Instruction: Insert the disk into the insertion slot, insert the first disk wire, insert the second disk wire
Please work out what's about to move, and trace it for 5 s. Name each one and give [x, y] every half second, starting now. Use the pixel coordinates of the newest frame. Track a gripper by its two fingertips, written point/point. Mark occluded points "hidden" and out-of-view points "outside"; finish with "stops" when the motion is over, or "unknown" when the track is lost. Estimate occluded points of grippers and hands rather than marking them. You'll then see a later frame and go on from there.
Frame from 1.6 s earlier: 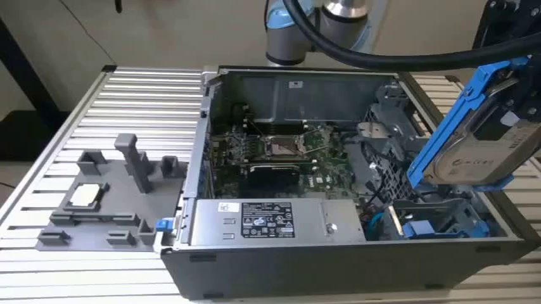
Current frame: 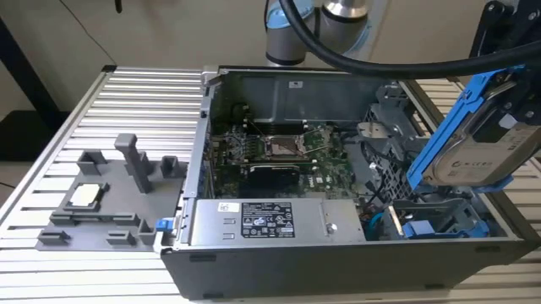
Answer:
hard disk in blue caddy: [487, 134] [486, 136] [484, 138] [483, 141] [481, 143] [478, 146] [478, 147] [477, 149] [474, 153] [472, 158] [471, 162]
gripper: [470, 122]/[483, 138] [469, 124]/[483, 139] [467, 127]/[480, 142] [464, 130]/[477, 146] [462, 133]/[474, 149] [459, 137]/[471, 152] [459, 137]/[471, 153] [458, 138]/[470, 153] [456, 141]/[468, 156] [453, 145]/[465, 161] [453, 150]/[464, 165]

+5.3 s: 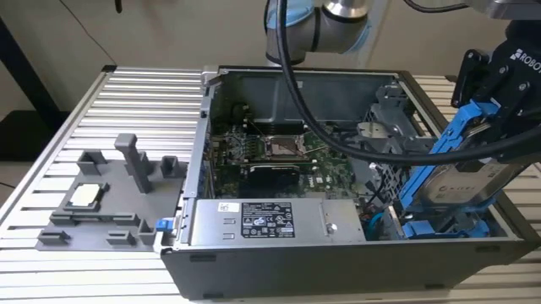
hard disk in blue caddy: [471, 165] [470, 169] [468, 173] [464, 178] [461, 182] [458, 184] [456, 187] [451, 191] [448, 193] [444, 198] [430, 217]
gripper: [454, 152]/[465, 167] [455, 155]/[466, 170] [452, 160]/[463, 175] [448, 164]/[459, 179] [446, 168]/[456, 183] [443, 170]/[453, 185] [440, 171]/[449, 186] [436, 174]/[445, 189] [433, 175]/[441, 190] stops

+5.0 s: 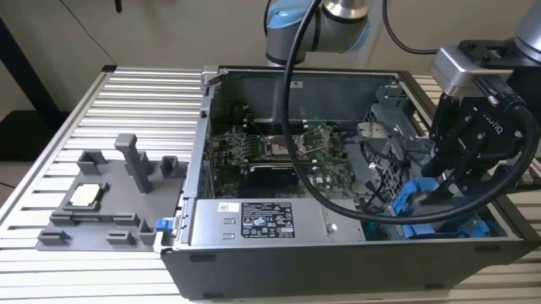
hard disk in blue caddy: [430, 217] [424, 227] [422, 231] stops
gripper: [430, 175]/[440, 192] [430, 174]/[441, 193] [433, 171]/[444, 190] [440, 162]/[452, 182] [443, 160]/[455, 180] [450, 157]/[463, 177] [457, 153]/[470, 173] [460, 153]/[474, 172] [456, 153]/[471, 171] stops

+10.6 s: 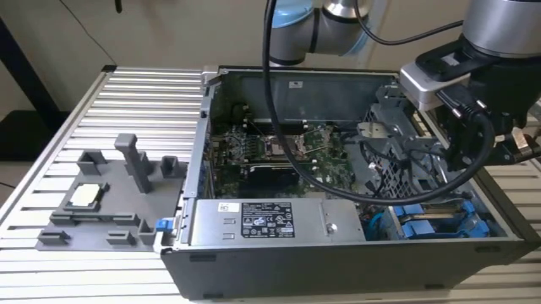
gripper: [453, 159]/[458, 164] [457, 160]/[462, 166] [460, 163]/[464, 168] [456, 165]/[461, 170] [455, 167]/[459, 172] [454, 168]/[458, 173] [451, 167]/[455, 173] [451, 167]/[455, 172] [454, 169]/[459, 174] [457, 172]/[461, 177] [460, 175]/[464, 180]

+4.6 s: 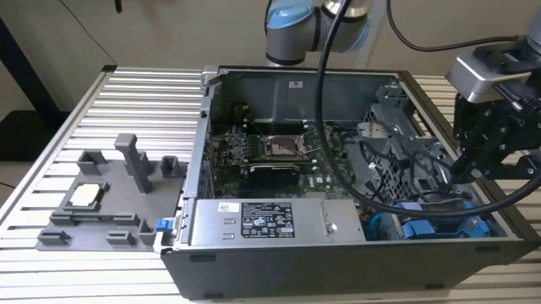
gripper: [458, 172]/[462, 178] [461, 176]/[465, 181] [463, 179]/[467, 185] [460, 176]/[465, 182] [457, 173]/[461, 179] [457, 175]/[461, 181] [456, 178]/[459, 184] [455, 182]/[459, 188] [454, 185]/[458, 191] stops

